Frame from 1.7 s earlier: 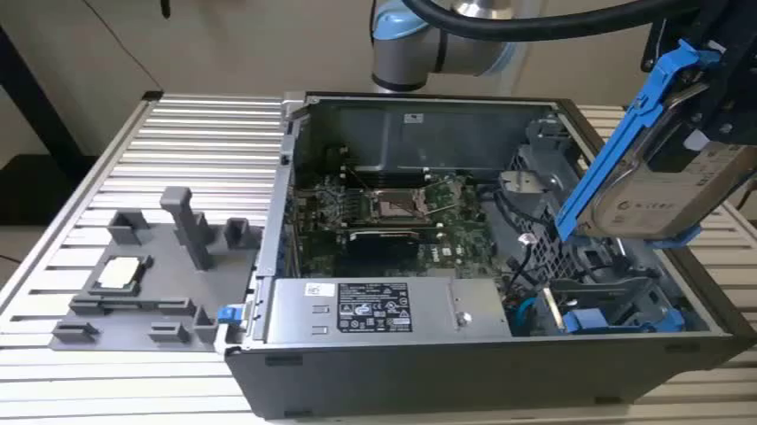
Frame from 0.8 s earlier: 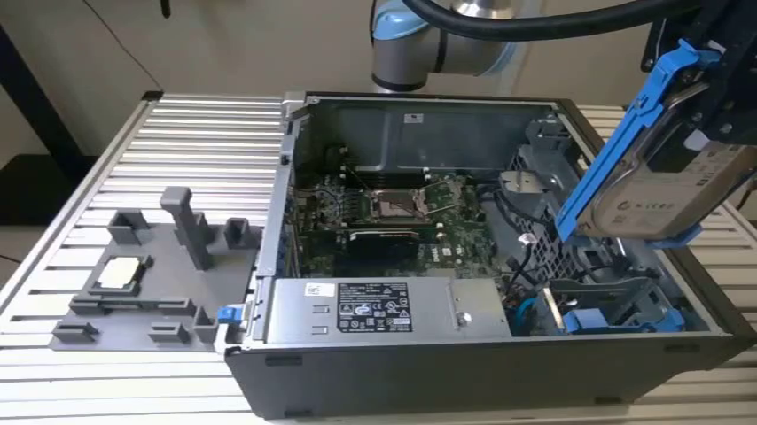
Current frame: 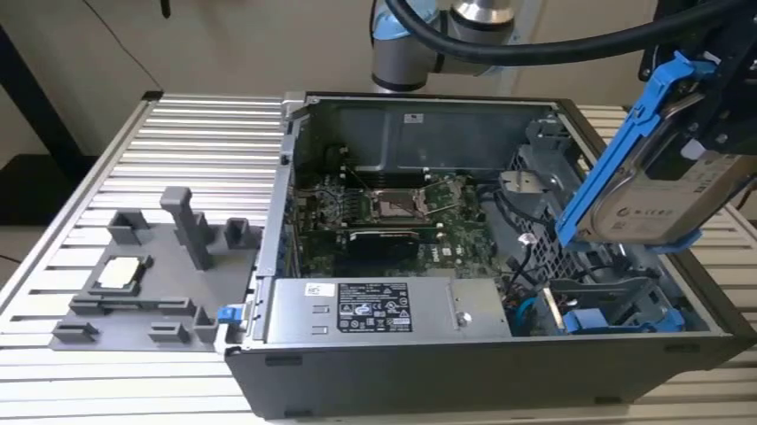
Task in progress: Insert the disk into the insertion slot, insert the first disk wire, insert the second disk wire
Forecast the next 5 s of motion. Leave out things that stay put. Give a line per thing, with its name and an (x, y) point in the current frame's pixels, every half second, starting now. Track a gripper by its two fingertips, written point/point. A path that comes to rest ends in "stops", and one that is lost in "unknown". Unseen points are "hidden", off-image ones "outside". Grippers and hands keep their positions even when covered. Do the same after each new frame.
hard disk in blue caddy: (683, 166) (681, 175) (680, 182) (680, 189) (680, 195) (678, 201) (676, 207) (673, 214) (670, 220) (667, 227) (664, 232)
gripper: (642, 153)/(660, 173) (639, 162)/(657, 183) (639, 168)/(656, 189) (639, 175)/(657, 195) (639, 181)/(656, 202) (640, 187)/(658, 208) (638, 192)/(654, 213) (634, 199)/(650, 220) (630, 206)/(646, 227) (629, 211)/(644, 232) (628, 216)/(643, 237)

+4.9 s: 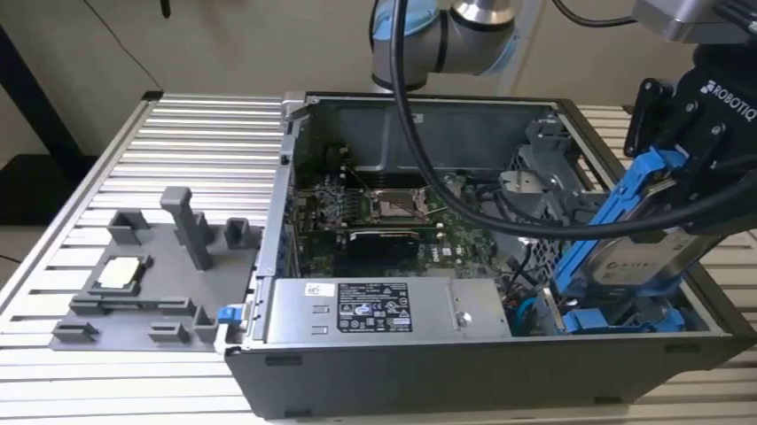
hard disk in blue caddy: (665, 231) (662, 236) (660, 241) (657, 246) (654, 250) (651, 255) (647, 261) (641, 266) (632, 275) (621, 286) (610, 298)
gripper: (628, 215)/(643, 236) (626, 221)/(641, 242) (624, 226)/(639, 248) (623, 230)/(638, 251) (623, 233)/(637, 254) (621, 237)/(635, 258) (616, 244)/(630, 265) (611, 248)/(624, 268) (606, 249)/(618, 270) stops

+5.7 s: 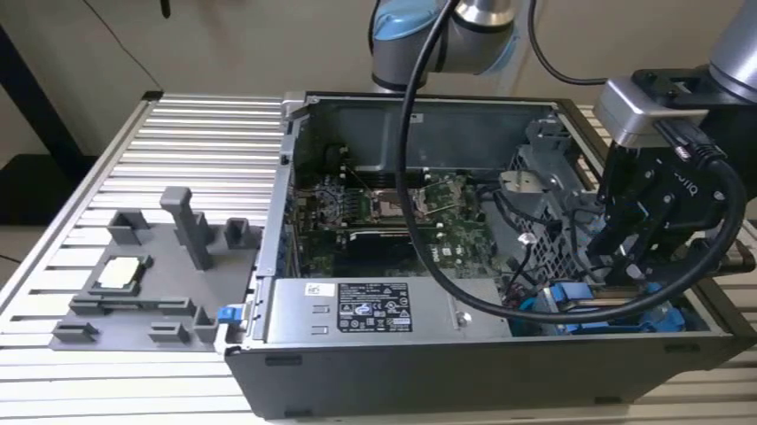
gripper: (601, 250)/(617, 278) (602, 248)/(619, 275) (614, 232)/(632, 261) (621, 223)/(641, 252) (635, 218)/(654, 246) (640, 217)/(660, 245) (645, 217)/(666, 246) (645, 213)/(665, 241) (643, 215)/(663, 243) (639, 212)/(657, 240) (635, 214)/(653, 242)

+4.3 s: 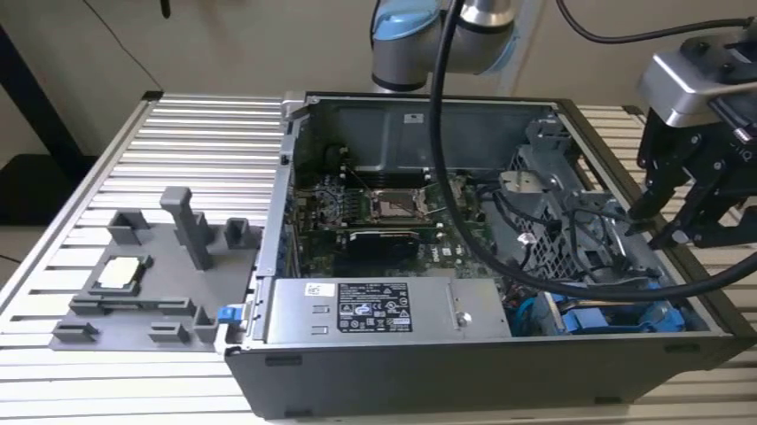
gripper: (641, 214)/(660, 242) (636, 214)/(654, 241) (636, 212)/(654, 240) (635, 214)/(652, 241) (635, 214)/(653, 242) (635, 214)/(652, 242) (640, 223)/(646, 232) (640, 224)/(646, 232) (640, 224)/(646, 232) (645, 231)/(650, 240) (651, 241)/(657, 250)

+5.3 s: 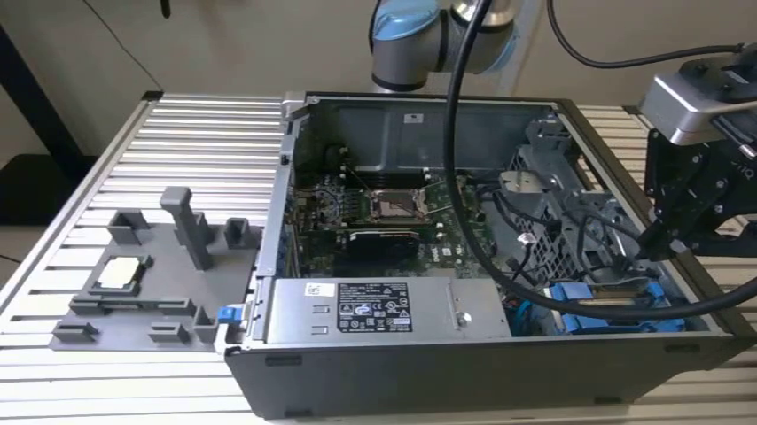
gripper: (651, 243)/(658, 252) (652, 245)/(659, 253) (652, 248)/(659, 257) (649, 252)/(655, 261) (646, 256)/(652, 264) (644, 258)/(650, 266) (641, 262)/(646, 270) (637, 264)/(642, 272) (631, 263)/(636, 271) (634, 271)/(639, 279) (635, 273)/(640, 281)

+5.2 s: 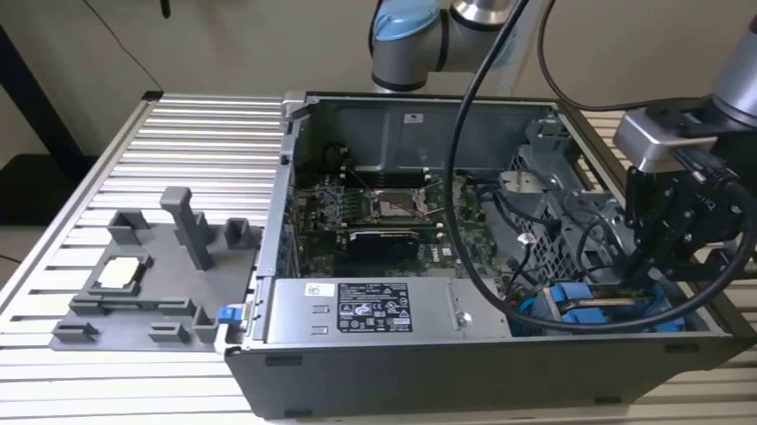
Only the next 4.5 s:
gripper: (634, 273)/(640, 280) (632, 273)/(638, 280) (630, 272)/(636, 280) (630, 273)/(636, 280) (632, 273)/(637, 281) (630, 275)/(636, 282) (629, 277)/(634, 284) (628, 277)/(634, 285) (630, 269)/(641, 283) (641, 258)/(652, 271)

